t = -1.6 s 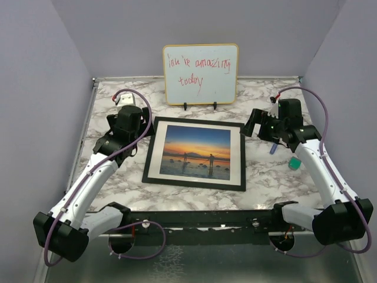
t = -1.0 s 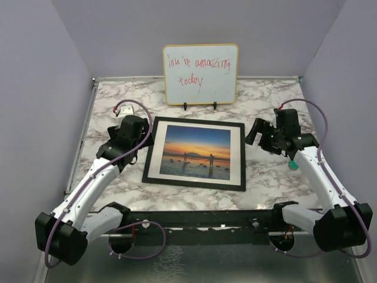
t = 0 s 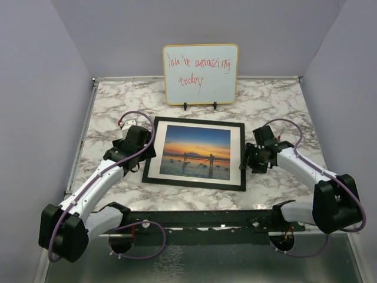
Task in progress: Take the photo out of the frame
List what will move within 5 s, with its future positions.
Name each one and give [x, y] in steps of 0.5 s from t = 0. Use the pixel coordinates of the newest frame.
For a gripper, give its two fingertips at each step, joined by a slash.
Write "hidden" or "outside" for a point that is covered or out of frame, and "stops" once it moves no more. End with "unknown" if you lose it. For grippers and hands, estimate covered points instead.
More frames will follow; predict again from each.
black picture frame with sunset photo: [197, 152] [199, 150] [200, 149] [204, 148] stops
robot's left gripper: [129, 156]/[149, 150] [130, 157]/[150, 152] [131, 158]/[151, 153] [131, 158]/[151, 153] [127, 154]/[147, 148] [109, 151]/[128, 141] [100, 154]/[118, 141] [96, 153]/[113, 139] [88, 154]/[106, 138] [99, 152]/[117, 138] [131, 148]/[148, 140]
robot's right gripper: [240, 168]/[252, 171] [243, 170]/[247, 171] [249, 165]/[251, 165] [253, 163]/[256, 164] [243, 150]/[256, 152] [186, 155]/[200, 156] [155, 166]/[167, 165] [154, 166]/[164, 165] [158, 166]/[160, 165] [161, 167]/[163, 167] [161, 171]/[163, 171]

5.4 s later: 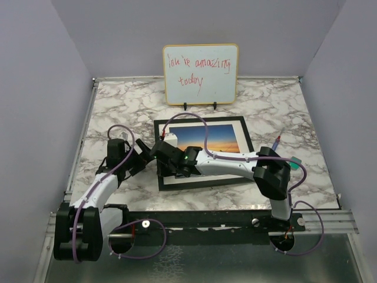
robot's left gripper: [146, 164]/[158, 154] [153, 162]/[162, 151] [142, 159]/[153, 147] [121, 168]/[135, 153] [122, 172]/[135, 157] [123, 170]/[135, 155] [139, 159]/[149, 146] [150, 154]/[156, 142] [163, 154]/[169, 145] [167, 148]/[167, 147] [164, 139]/[165, 138]
robot's right gripper: [160, 172]/[162, 172] [156, 173]/[157, 173] [155, 170]/[160, 169] [149, 177]/[161, 174] [153, 177]/[162, 174] [160, 176]/[162, 176] [163, 168]/[166, 168] [163, 171]/[165, 170] [160, 171]/[163, 171] [160, 170]/[163, 169] [157, 167]/[173, 161]

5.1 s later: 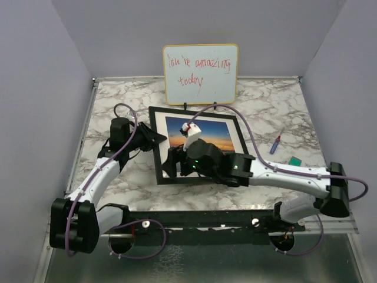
black picture frame with sunset photo: [200, 146] [189, 141] [171, 130] [160, 122] [161, 121] [162, 122] [166, 124] [169, 123] [171, 120] [181, 126] [188, 142]
robot's left gripper: [163, 138]/[165, 137] [154, 127]/[156, 126] [140, 111]/[142, 110] [136, 97]/[139, 96] [136, 96]/[139, 95] [136, 94]/[139, 93] [138, 98]/[141, 97] [128, 101]/[150, 92] [98, 90]/[120, 76] [119, 112]/[139, 100] [133, 148]/[150, 137]
robot's right gripper: [162, 166]/[177, 159] [189, 159]/[209, 150] [182, 152]/[203, 146] [143, 143]/[164, 133] [164, 176]/[178, 154] [152, 159]/[166, 143] [157, 142]/[164, 137] [163, 143]/[166, 140] [170, 139]/[174, 137] [192, 136]/[195, 136] [210, 154]/[212, 156]

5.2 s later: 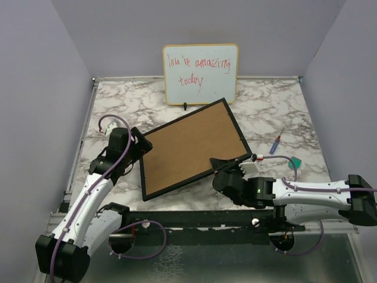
black picture frame with sunset photo: [190, 147] [192, 155] [192, 159] [191, 163] [191, 166] [191, 166] [191, 166] [191, 166] [194, 165] [199, 162] [202, 160]
robot's left gripper: [134, 155]/[150, 143] [137, 169]/[150, 155] [137, 169]/[150, 156] [136, 171]/[150, 157] [137, 170]/[151, 157] [135, 173]/[150, 160] [138, 175]/[153, 162] [140, 178]/[154, 165] [143, 173]/[155, 162] [153, 155]/[163, 148] [144, 159]/[161, 150]
robot's right gripper: [213, 159]/[214, 161] [216, 169]/[216, 172] [214, 171]/[215, 173] [215, 178]/[218, 184] [218, 183]/[226, 195] [220, 182]/[236, 191] [222, 155]/[242, 157] [230, 148]/[246, 150] [231, 149]/[239, 150] [243, 156]/[251, 158] [245, 136]/[264, 145]

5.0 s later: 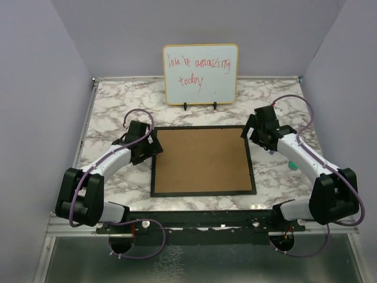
blue and red screwdriver: [276, 143] [276, 143] [275, 143] [274, 143] [273, 143] [257, 138] [238, 135] [213, 149] [209, 159] [208, 169] [209, 171]
robot's left gripper: [144, 159]/[161, 150] [135, 151]/[154, 144] [131, 150]/[150, 144] [130, 150]/[149, 143] [127, 149]/[146, 142] [127, 146]/[147, 139] [153, 137]/[169, 133] [172, 132]/[181, 132] [181, 144]/[188, 146] [193, 157]/[196, 159] [195, 159]/[196, 159]
robot's right gripper: [246, 136]/[265, 144] [266, 138]/[280, 149] [266, 144]/[277, 152] [272, 147]/[277, 151] [272, 149]/[273, 149] [254, 139]/[255, 139] [239, 142]/[240, 142] [214, 157]/[215, 157] [211, 171]/[211, 171] [214, 173]/[214, 172] [215, 176]/[215, 175]

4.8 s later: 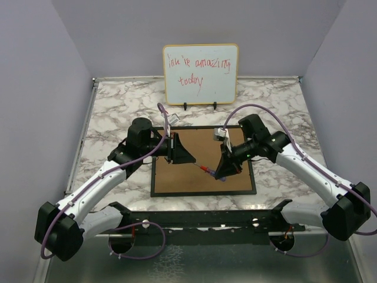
blue and red screwdriver: [209, 171] [209, 171] [209, 171] [208, 167] [208, 158] [210, 149] [214, 143] [216, 140] [216, 137] stops
robot's left gripper: [195, 158]/[196, 159] [194, 159]/[197, 161] [195, 160]/[195, 160] [195, 157]/[195, 157] [192, 151]/[192, 151] [191, 143]/[191, 143] [194, 136]/[194, 136] [196, 134]/[196, 134] stops
robot's right gripper: [215, 175]/[215, 175] [215, 176]/[215, 175] [215, 175]/[215, 175] [213, 169]/[216, 162] [221, 140]/[233, 134] [228, 139]/[231, 139] [229, 140]/[226, 137] [223, 138]/[220, 136] [219, 140]/[215, 137] [218, 137]/[215, 136] [215, 137]/[214, 136]

